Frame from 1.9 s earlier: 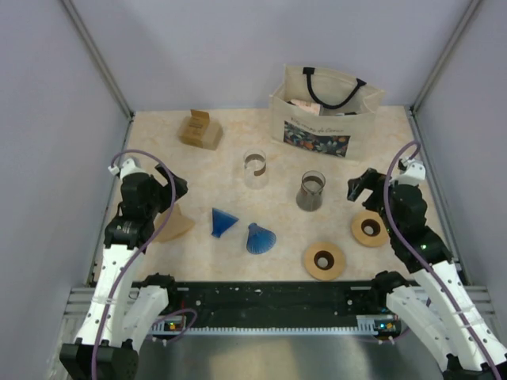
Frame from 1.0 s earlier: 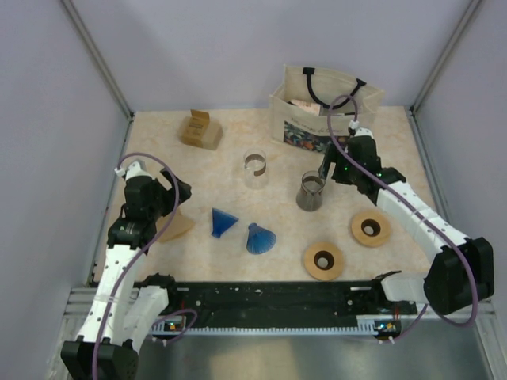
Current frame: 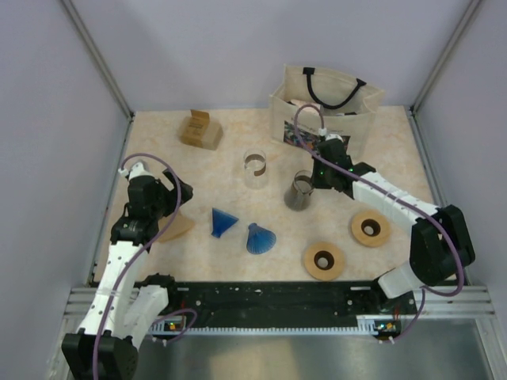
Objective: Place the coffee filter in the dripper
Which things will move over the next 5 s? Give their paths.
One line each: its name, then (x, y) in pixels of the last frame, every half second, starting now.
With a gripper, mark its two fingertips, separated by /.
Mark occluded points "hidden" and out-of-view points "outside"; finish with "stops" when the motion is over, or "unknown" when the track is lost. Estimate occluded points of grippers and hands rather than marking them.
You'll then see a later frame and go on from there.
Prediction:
smoky glass carafe: (299, 191) (294, 214) (294, 216) stops
wooden ring holder: (371, 228) (371, 228) (371, 228) (371, 228) (371, 228) (371, 228) (371, 228) (371, 228) (372, 225) (352, 195) (316, 195)
robot's right gripper: (312, 181)/(313, 181) (305, 203)/(306, 203) (301, 207)/(307, 207) (305, 189)/(333, 195) (348, 212)/(376, 224) (347, 215)/(369, 223) (351, 220)/(365, 224) (353, 220)/(366, 225) (356, 219)/(366, 223) (339, 186)/(350, 188) (295, 196)/(304, 196)

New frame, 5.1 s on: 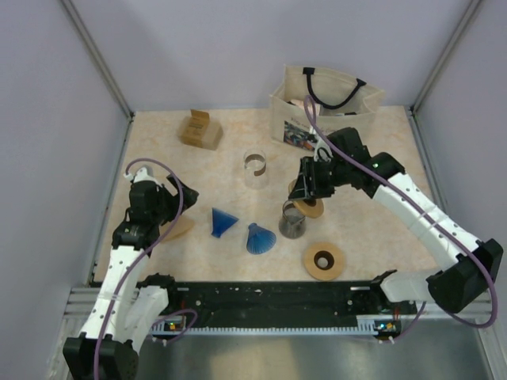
wooden ring holder: (306, 199) (298, 203) (299, 205) (297, 205) stops
robot's left gripper: (176, 208)/(196, 193) (176, 208)/(196, 193) (176, 208)/(196, 193) (176, 208)/(196, 193) (174, 209)/(194, 194) (175, 211)/(195, 196) (183, 209)/(203, 195) (204, 206)/(228, 197) (234, 227)/(259, 232) (239, 239)/(256, 248) (245, 234)/(256, 240)
robot's right gripper: (291, 198)/(300, 197) (280, 204)/(290, 202) (279, 207)/(290, 204) (278, 207)/(288, 205) (277, 208)/(288, 205) (271, 210)/(291, 205) (275, 196)/(304, 188) (309, 192)/(339, 191) (321, 192)/(351, 192) (324, 196)/(354, 194) (325, 195)/(356, 193)

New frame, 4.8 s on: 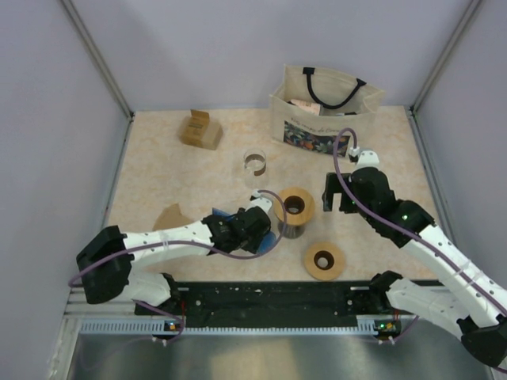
blue ribbed cone dripper: (260, 239) (264, 237) (260, 231) (256, 188) (284, 188) (290, 191) (292, 194) stops
robot's left gripper: (244, 235)/(257, 242) (250, 233)/(252, 234) (240, 231)/(241, 232) (241, 191)/(243, 191) (272, 194)/(274, 194) (279, 198)/(280, 198) (278, 199)/(279, 198) (279, 201)/(281, 201) stops
robot's right gripper: (325, 195)/(355, 193) (325, 197)/(355, 194) (325, 197)/(356, 194) (331, 197)/(361, 196) (331, 199)/(361, 198) (331, 201)/(362, 200) (333, 201)/(363, 201) stops

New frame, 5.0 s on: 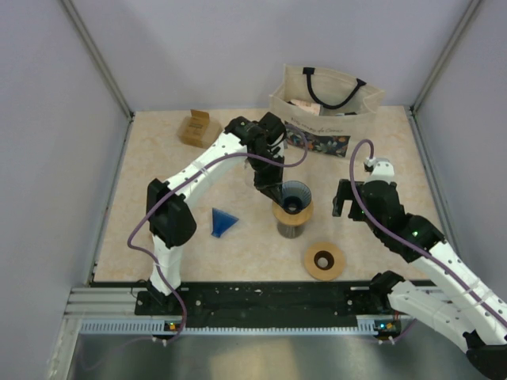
brown paper coffee filter: hidden hidden (172, 224) (172, 224) (172, 224) (172, 224) (172, 223) (171, 222) (170, 221) (169, 219) (201, 182)
robot's left gripper: (280, 203)/(281, 202) (274, 202)/(283, 201) (260, 191)/(289, 189) (185, 189)/(214, 177) (177, 238)/(191, 215) (183, 234)/(188, 209) (181, 234)/(185, 212) (181, 233)/(183, 217) (178, 228)/(179, 221) (176, 225)/(176, 225) (199, 182)/(199, 182)
robot's right gripper: (336, 199)/(367, 200) (335, 200)/(366, 201) (335, 201)/(366, 202) (337, 199)/(368, 200) (338, 198)/(369, 199) (337, 199)/(368, 199) (337, 199)/(368, 199) (337, 199)/(368, 199) (337, 199)/(368, 199) (337, 199)/(369, 199) (327, 195)/(357, 192)

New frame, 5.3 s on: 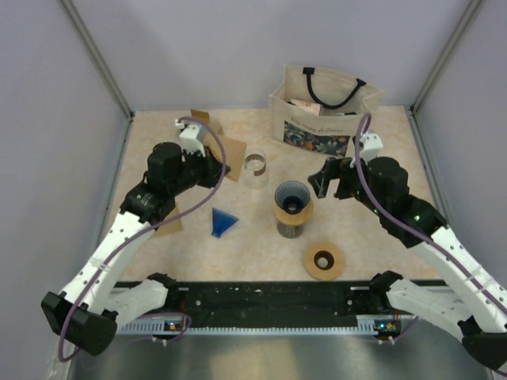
brown paper coffee filter: (224, 156) (285, 185) (284, 189) (285, 190) (288, 188) (293, 187) (295, 192) (291, 192) stops
robot's left gripper: (230, 168)/(230, 168) (264, 185)/(264, 185) (262, 188)/(262, 188) (268, 186)/(268, 186) (270, 184)/(270, 184) (272, 192)/(272, 192) (273, 198)/(273, 198) (277, 196)/(274, 202) (282, 175)/(273, 209) (240, 134)/(267, 153) (253, 174)/(271, 180)
robot's right gripper: (311, 177)/(338, 172) (311, 148)/(341, 143) (283, 164)/(305, 156) (287, 177)/(301, 171) (297, 182)/(297, 182) (307, 178)/(307, 178) (307, 185)/(308, 185) (304, 185)/(311, 183) (299, 182)/(317, 175) (299, 178)/(316, 170) (300, 183)/(304, 181)

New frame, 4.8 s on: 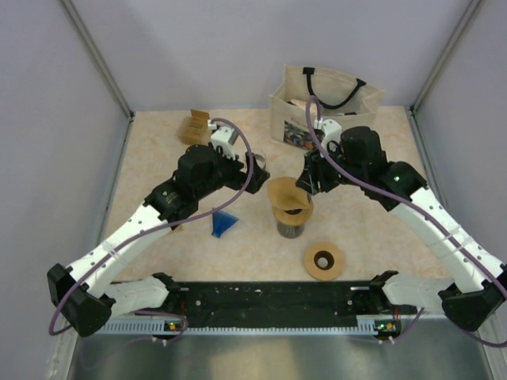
robot's left gripper: (244, 165)/(269, 173) (263, 181)/(273, 184) (275, 183)/(278, 184) (275, 185)/(277, 185) (277, 187)/(279, 187) (275, 187)/(278, 188) (270, 178)/(286, 185) (270, 178)/(283, 183) (271, 179)/(284, 184) (270, 180)/(282, 184) (267, 185)/(280, 189)
robot's right gripper: (298, 182)/(308, 176) (302, 183)/(304, 182) (306, 186)/(306, 186) (307, 187)/(308, 187) (307, 189)/(308, 188) (306, 190)/(309, 188) (298, 187)/(313, 181) (307, 180)/(314, 177) (308, 185)/(310, 184) (308, 185)/(309, 185) (308, 189)/(309, 189)

